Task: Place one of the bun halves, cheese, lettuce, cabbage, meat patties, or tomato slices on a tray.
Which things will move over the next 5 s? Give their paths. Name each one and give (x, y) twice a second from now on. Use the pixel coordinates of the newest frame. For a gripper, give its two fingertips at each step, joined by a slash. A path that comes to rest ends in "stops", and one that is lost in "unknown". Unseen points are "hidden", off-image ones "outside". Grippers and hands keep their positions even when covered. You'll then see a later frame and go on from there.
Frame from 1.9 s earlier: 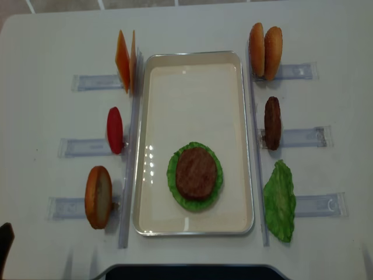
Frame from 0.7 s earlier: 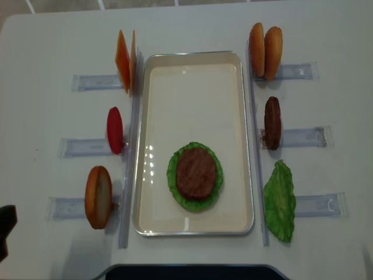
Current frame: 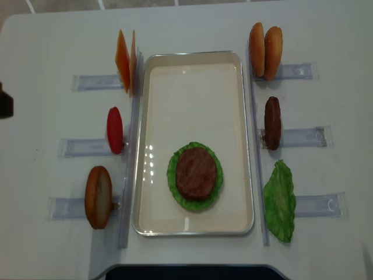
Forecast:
black robot gripper: (0, 121)/(12, 116) (6, 58)/(34, 55) (31, 46)/(55, 43) (44, 38)/(68, 36) (46, 35)/(70, 32) (57, 45)/(79, 43) (73, 43)/(95, 40) (95, 37)/(116, 35) (110, 34)/(132, 31) (116, 37)/(138, 34) (120, 46)/(141, 44)

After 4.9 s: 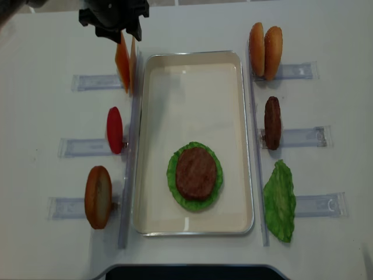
orange cheese slice: (133, 62) (133, 62) (133, 62) (132, 63) (129, 66) (125, 67) (121, 65) (119, 63) (138, 68) (154, 76) (151, 102)
black robot gripper: (119, 44)/(140, 41) (122, 53)/(142, 51) (124, 61)/(141, 59) (126, 60)/(135, 60) (126, 62)/(129, 63) (122, 63)/(125, 64) (117, 59)/(121, 60) (114, 56)/(117, 56) (134, 60)/(138, 61) (149, 69)/(153, 69) (145, 98)/(149, 98)

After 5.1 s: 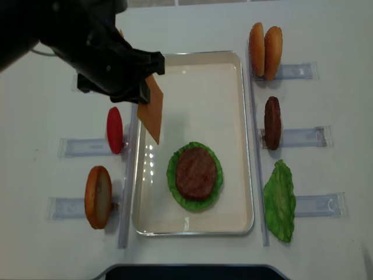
orange cheese slice: (150, 107) (176, 131) (196, 147) (204, 157) (205, 166) (208, 171) stops
black robot gripper: (144, 103)/(148, 103) (169, 127)/(173, 126) (189, 141)/(193, 141) (198, 150)/(202, 150) (197, 160)/(201, 160) (193, 163)/(203, 162) (189, 167)/(202, 166) (177, 164)/(194, 163) (157, 151)/(177, 152) (138, 138)/(162, 140) (119, 125)/(146, 129)

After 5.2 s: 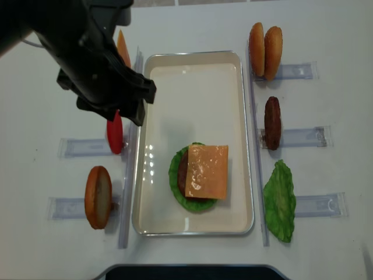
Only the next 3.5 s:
black robot gripper: (112, 121)/(141, 125) (64, 104)/(92, 103) (29, 98)/(57, 95) (5, 102)/(32, 98) (0, 149)/(20, 145) (0, 206)/(11, 203) (0, 225)/(6, 222) (0, 226)/(10, 223)

